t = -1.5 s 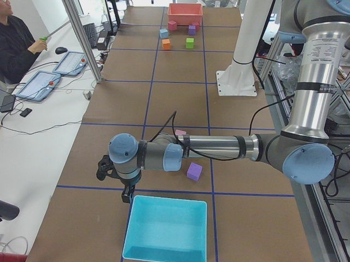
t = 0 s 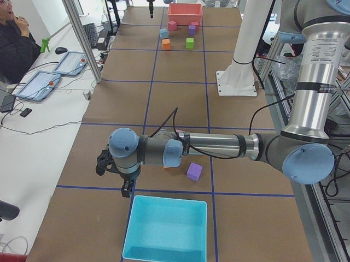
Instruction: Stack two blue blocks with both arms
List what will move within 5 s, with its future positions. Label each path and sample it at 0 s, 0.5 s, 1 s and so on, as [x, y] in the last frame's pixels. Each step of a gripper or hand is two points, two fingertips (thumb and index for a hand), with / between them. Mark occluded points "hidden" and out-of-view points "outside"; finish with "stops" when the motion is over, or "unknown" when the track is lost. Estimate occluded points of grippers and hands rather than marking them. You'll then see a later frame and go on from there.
light blue block: [164, 34] [164, 34] [164, 34] [164, 34] [164, 34] [164, 34] [164, 34] [164, 34] [162, 32] [157, 28] [156, 30]
person's hand: [16, 20]/[14, 16] [16, 20]/[13, 16] [16, 20]/[13, 15] [23, 23]/[24, 19] [31, 25]/[34, 23] [39, 30]/[44, 29] [48, 37]/[53, 37] [57, 44]/[63, 45] [62, 48]/[68, 50] stops
robot's left gripper: [130, 192]/[135, 172] [130, 192]/[135, 171] [130, 192]/[135, 171] [130, 192]/[135, 171] [130, 192]/[135, 171] [130, 192]/[135, 171] [130, 192]/[135, 171] [130, 192]/[135, 171] [130, 192]/[135, 171] [129, 178]/[133, 159] [135, 160]/[137, 144]
robot's right gripper: [153, 19]/[153, 15] [158, 20]/[157, 16] [162, 24]/[160, 20] [161, 27]/[159, 22] [163, 33]/[160, 28] [164, 36]/[161, 30] [166, 36]/[163, 31] [165, 36]/[162, 32] [165, 36]/[163, 33] [158, 30]/[156, 28] [155, 29]/[155, 26]

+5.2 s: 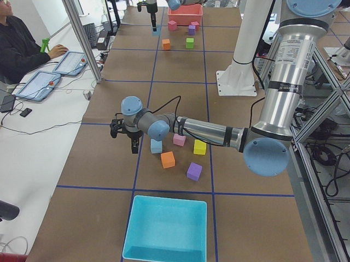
light blue block: [156, 31] [160, 40] [165, 50] [173, 60] [175, 67] [174, 73] [173, 77] [172, 79] stops
light blue block: [156, 146] [156, 146] [156, 146] [156, 146] [157, 146] [157, 145] [157, 145] [157, 145] [157, 144] [157, 138] [160, 111]
robot's left gripper: [136, 153]/[137, 138] [142, 142]/[142, 129] [147, 149]/[147, 135] [151, 149]/[151, 136] [153, 149]/[153, 136] [153, 149]/[153, 136] [153, 149]/[153, 136] [153, 150]/[153, 137] [156, 151]/[156, 139] [155, 144]/[155, 136] [152, 106]/[152, 99]
robot's right gripper: [156, 32]/[156, 29] [161, 46]/[161, 43] [166, 56]/[167, 52] [174, 63]/[174, 59] [174, 70]/[175, 66] [173, 76]/[174, 72] [172, 79]/[173, 75] [171, 80]/[172, 72] [170, 74]/[171, 68] [161, 57]/[163, 51] [151, 30]/[152, 25]

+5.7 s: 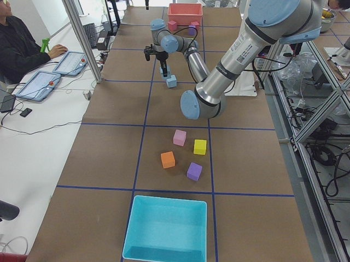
robot's left gripper: [165, 78]/[164, 72] [166, 76]/[166, 70] [168, 78]/[167, 73] [168, 78]/[168, 73] [169, 79]/[168, 73] [168, 79]/[168, 70] [150, 87]/[152, 77] [131, 103]/[136, 91] [119, 133]/[128, 118] [118, 169]/[126, 150] [122, 187]/[130, 167]

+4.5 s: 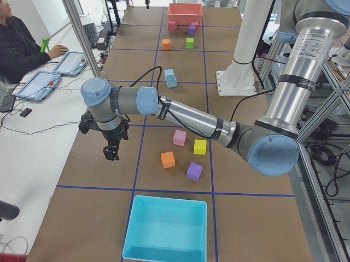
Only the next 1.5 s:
robot's left gripper: [117, 166]/[126, 147] [122, 186]/[130, 166] [124, 189]/[131, 169] [124, 190]/[132, 170]
robot's right gripper: [149, 10]/[149, 5] [150, 10]/[150, 5] [152, 11]/[153, 5] [159, 11]/[159, 5]

